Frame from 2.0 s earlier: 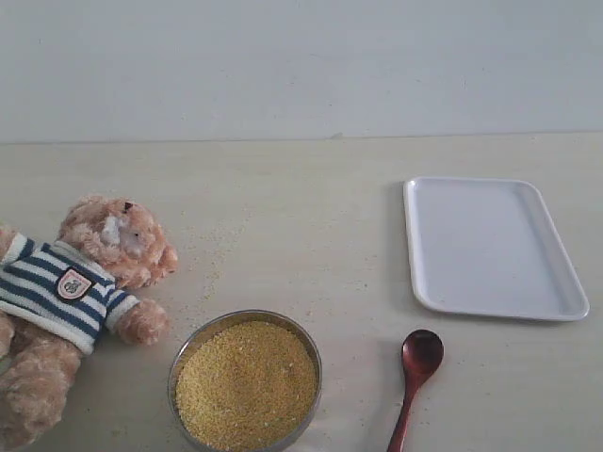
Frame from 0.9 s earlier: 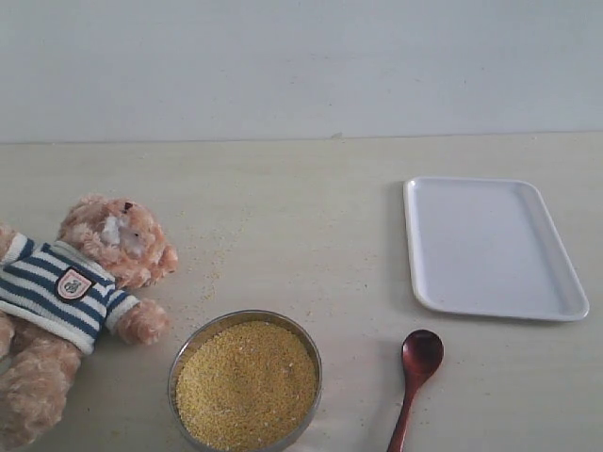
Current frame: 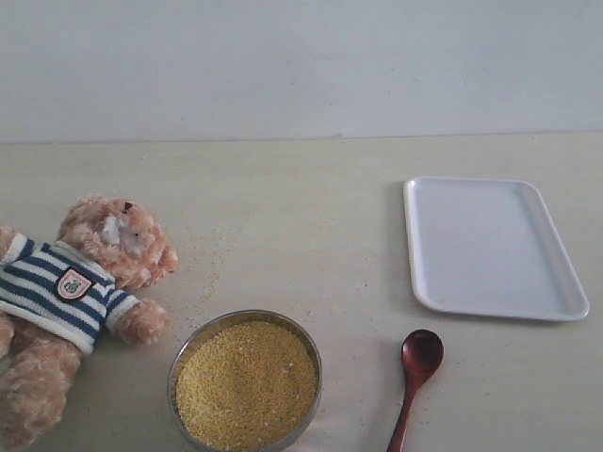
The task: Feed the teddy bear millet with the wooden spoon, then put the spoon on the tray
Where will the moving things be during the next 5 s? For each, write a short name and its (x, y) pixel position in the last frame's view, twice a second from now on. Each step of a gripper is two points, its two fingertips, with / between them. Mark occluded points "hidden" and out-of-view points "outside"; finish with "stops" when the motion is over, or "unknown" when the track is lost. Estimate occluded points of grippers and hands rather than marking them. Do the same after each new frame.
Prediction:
teddy bear in striped sweater: (72, 305) (72, 305) (72, 305) (80, 296) (75, 261) (75, 218) (60, 199) (52, 190) (52, 183) (51, 176) (53, 178)
robot's left gripper: outside outside outside/(52, 292) (29, 304)/(107, 313) (46, 284)/(86, 289) (50, 212)/(93, 200) (4, 213)/(50, 203) outside/(36, 175) outside/(37, 171) outside/(39, 170) outside/(43, 175)

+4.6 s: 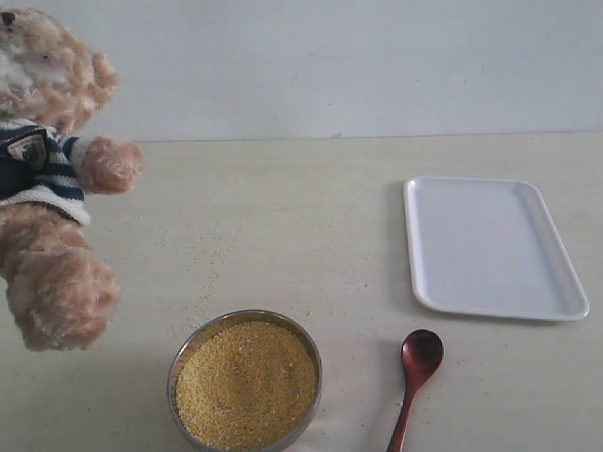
teddy bear in striped sweater: (51, 175) (54, 179) (57, 183) (57, 183) (58, 186) (59, 190) (59, 190) (60, 192) (61, 195) stops
robot's left gripper: outside/(39, 171) outside/(43, 175) (1, 191)/(45, 178) (1, 191)/(45, 178) (4, 193)/(48, 181) (8, 196)/(52, 184) (9, 196)/(53, 184) (11, 197)/(55, 185) (16, 201)/(59, 189) stops
robot's right gripper: outside (526, 241)/(528, 241) (407, 414)/(409, 414) (382, 430)/(440, 418) (345, 381)/(396, 362) (473, 302)/(474, 301) outside (398, 419)/(403, 419) (384, 398)/(445, 392) (386, 408)/(447, 403) (385, 409)/(446, 404)

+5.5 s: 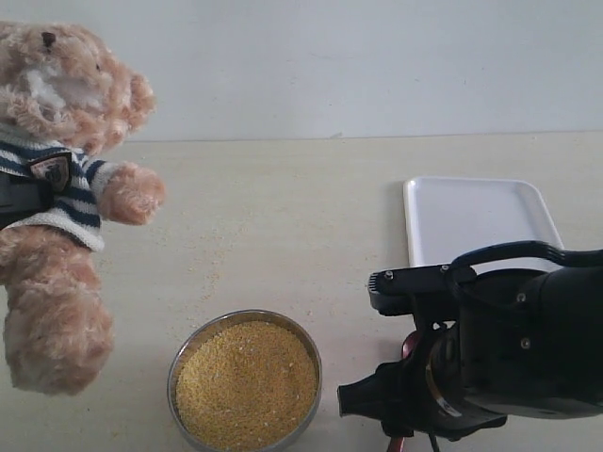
dark red wooden spoon: (413, 388) (408, 389) (402, 390) (422, 389) (447, 389) (456, 349) (433, 283) (379, 268) hidden hidden hidden
robot's left gripper: (17, 201)/(60, 191) (17, 201)/(60, 191) (17, 201)/(60, 191) (17, 201)/(60, 191) (17, 201)/(61, 191) (18, 202)/(62, 192) (18, 202)/(62, 192) (16, 200)/(60, 190) (3, 202)/(48, 191) stops
robot's right gripper: (388, 408)/(448, 402) (399, 410)/(459, 403) (366, 405)/(425, 401) (354, 415)/(412, 413) (444, 415)/(453, 413) (458, 348)/(466, 341) (446, 323)/(449, 311) (378, 276)/(376, 265) (349, 308)/(343, 297) (311, 313)/(305, 303) (305, 343)/(299, 333)

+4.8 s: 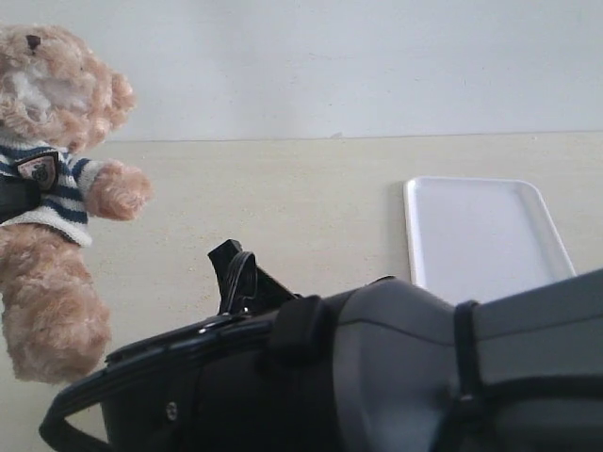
teddy bear in striped sweater: (55, 198) (55, 198) (55, 198) (55, 198) (55, 198) (55, 198) (55, 198) (54, 208) (68, 251) (81, 282) (85, 281)
dark red wooden spoon: hidden hidden hidden hidden (316, 363) hidden hidden hidden (342, 322) (340, 273) (285, 218)
robot's left gripper: (2, 201)/(47, 190) (2, 201)/(46, 189) (2, 201)/(46, 189) (2, 201)/(46, 189) (2, 201)/(46, 189) (2, 201)/(46, 189) (2, 201)/(46, 189) (1, 203)/(46, 192) (23, 241)/(67, 233) (72, 298)/(111, 291) (66, 297)/(105, 287)
robot's right gripper: (307, 336)/(301, 327) (304, 372)/(299, 362) (294, 396)/(291, 384) (299, 399)/(296, 387) (305, 375)/(305, 363) (326, 360)/(325, 348) (335, 350)/(333, 339) (330, 355)/(330, 343) (326, 318)/(328, 304) (345, 304)/(349, 293) (280, 208)/(286, 198)

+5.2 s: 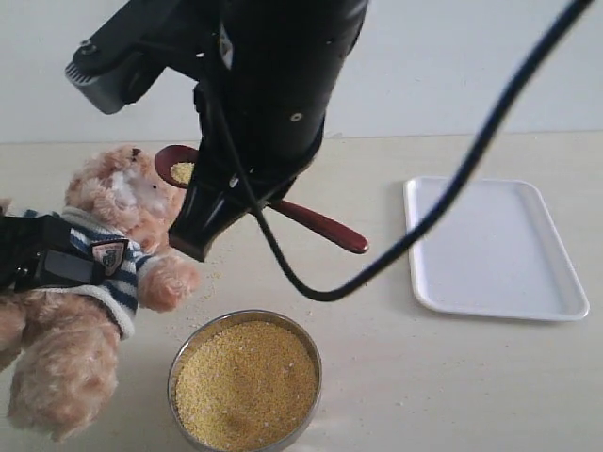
dark red wooden spoon: (254, 198) (218, 182) (208, 165) (188, 158) hidden hidden hidden hidden hidden hidden hidden
robot's left gripper: (76, 291)/(113, 279) (83, 287)/(119, 274) (86, 286)/(122, 274) (87, 287)/(123, 275) (89, 288)/(123, 278) (91, 289)/(126, 279) (90, 281)/(125, 270) (93, 287)/(127, 277) (91, 287)/(125, 277) (85, 282)/(119, 270) (85, 281)/(119, 270)
robot's right gripper: (248, 206)/(254, 196) (201, 179)/(207, 170) (205, 177)/(206, 167) (202, 172)/(202, 162) (162, 152)/(161, 141) (191, 173)/(189, 162) (188, 156)/(185, 145) (187, 150)/(185, 139) (186, 153)/(184, 142) (186, 155)/(184, 144) (188, 173)/(187, 162)

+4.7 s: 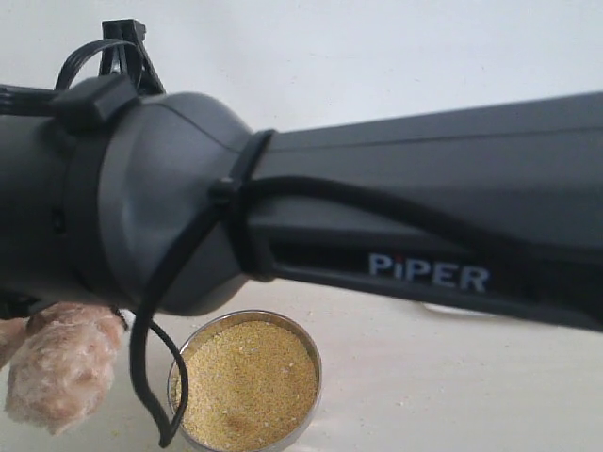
teddy bear in striped sweater: (89, 276) (89, 276) (89, 276) (90, 275) (90, 275) (90, 275) (91, 274) (92, 272) (92, 262) stops
dark red wooden spoon: hidden hidden (231, 159) hidden hidden (162, 157) (228, 188) (281, 213) hidden hidden hidden
robot's left gripper: (85, 282)/(119, 270) (85, 281)/(119, 270) (85, 281)/(119, 270) (86, 279)/(120, 268) (86, 279)/(120, 267) (87, 280)/(120, 268) (87, 280)/(120, 269) (88, 278)/(121, 267) (85, 269)/(118, 257) stops
robot's right gripper: (186, 154)/(185, 143) (199, 178)/(200, 167) (227, 169)/(231, 158) (224, 145)/(224, 134) (174, 134)/(172, 122) (168, 158)/(165, 148) (158, 147)/(156, 136) (272, 246)/(275, 234) (322, 311)/(319, 300) (322, 351)/(320, 340) (300, 374)/(298, 362)

